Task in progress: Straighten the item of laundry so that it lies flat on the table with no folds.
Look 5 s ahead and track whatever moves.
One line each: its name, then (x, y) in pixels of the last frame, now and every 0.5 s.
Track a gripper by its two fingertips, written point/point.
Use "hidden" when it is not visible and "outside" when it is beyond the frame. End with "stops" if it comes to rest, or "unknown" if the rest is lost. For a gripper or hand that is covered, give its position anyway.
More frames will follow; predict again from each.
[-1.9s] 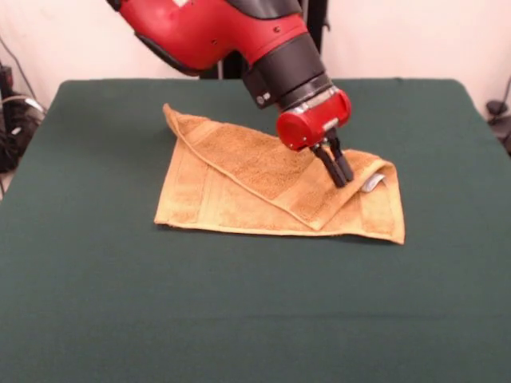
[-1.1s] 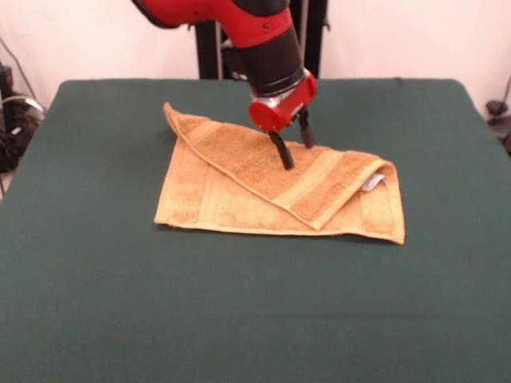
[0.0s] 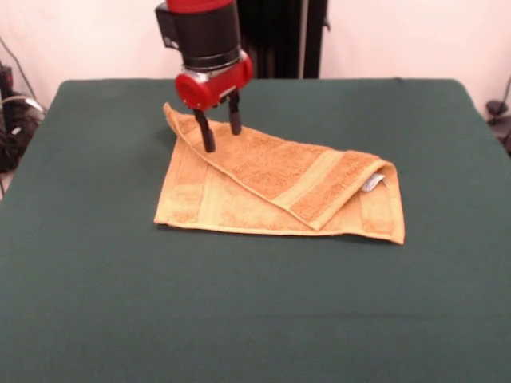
red gripper with black fingers: (210, 151)/(236, 133) (208, 171)/(235, 153) (209, 195)/(236, 176) (208, 198)/(236, 177) (209, 198)/(236, 176) (216, 193)/(244, 174) (227, 194)/(253, 174) (227, 195)/(253, 174) (227, 195)/(252, 174) (232, 191)/(246, 177) (234, 190)/(244, 178)

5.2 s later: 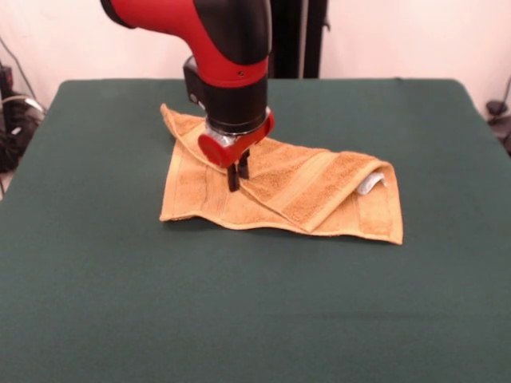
orange towel: (273, 183) (271, 185) (271, 185) (271, 185) (271, 185) (271, 186) (273, 188) (283, 194) (303, 202) (315, 206) (319, 207)
red gripper with black fingers: (234, 190)/(244, 178) (223, 197)/(248, 176) (223, 197)/(248, 176) (223, 197)/(248, 176) (222, 197)/(249, 177) (223, 198)/(252, 178) (226, 201)/(256, 182) (237, 209)/(267, 190) (259, 220)/(289, 200) (274, 225)/(303, 205) (281, 227)/(308, 207)

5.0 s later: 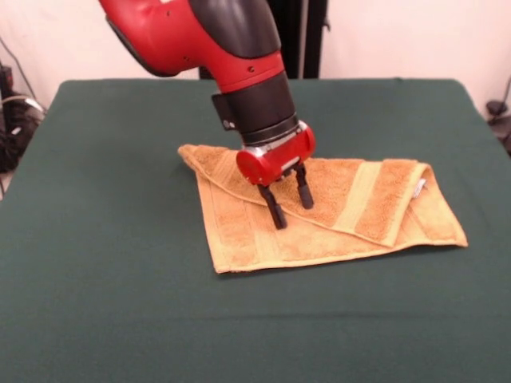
red gripper with black fingers: (281, 227)/(308, 207) (282, 228)/(308, 207) (282, 228)/(306, 205) (280, 226)/(303, 202) (279, 224)/(302, 200) (283, 219)/(300, 199) (288, 211)/(297, 198) (288, 211)/(297, 198) (283, 215)/(297, 198) (275, 221)/(296, 198) (268, 220)/(291, 197)

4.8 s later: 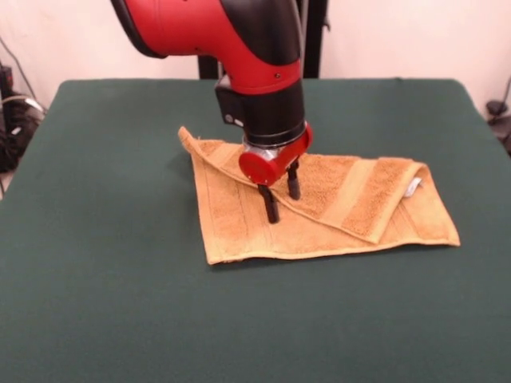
orange towel: (312, 202) (311, 202) (311, 200) (311, 199) (311, 199) (311, 198) (307, 198) (305, 197) (305, 195) (308, 190) (310, 177)
red gripper with black fingers: (274, 222)/(295, 199) (262, 216)/(286, 193) (263, 207)/(285, 185) (263, 203)/(282, 184) (269, 194)/(279, 181) (270, 191)/(277, 178) (248, 177)/(257, 165) (254, 164)/(263, 153) (269, 154)/(278, 144) (289, 138)/(298, 128) (303, 107)/(312, 99)

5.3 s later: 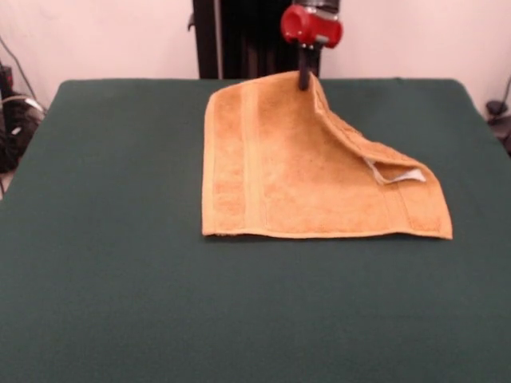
orange towel: (309, 168) (311, 169) (311, 170) (311, 169) (310, 171) (309, 174) (308, 177) stops
red gripper with black fingers: (303, 89)/(313, 82) (307, 98)/(317, 91) (310, 99)/(319, 94) (313, 98)/(321, 94) (315, 106)/(321, 103) (310, 119)/(314, 118) (293, 125)/(299, 130) (276, 127)/(286, 136) (269, 127)/(282, 137) (253, 115)/(272, 120) (225, 90)/(251, 94)

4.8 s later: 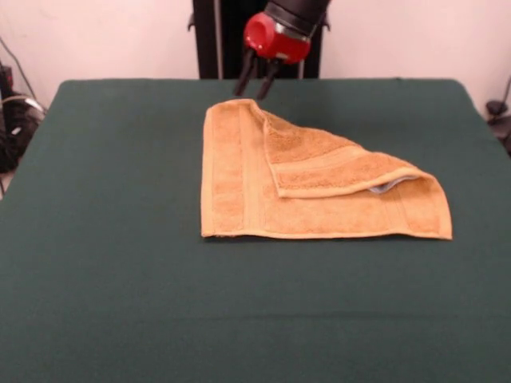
red gripper with black fingers: (237, 94)/(260, 98) (207, 83)/(237, 87) (180, 112)/(218, 115) (202, 144)/(244, 140) (238, 152)/(279, 141) (274, 158)/(309, 143) (293, 168)/(325, 151) (299, 179)/(326, 163) (283, 190)/(310, 174) (275, 198)/(303, 181) (279, 196)/(296, 182)

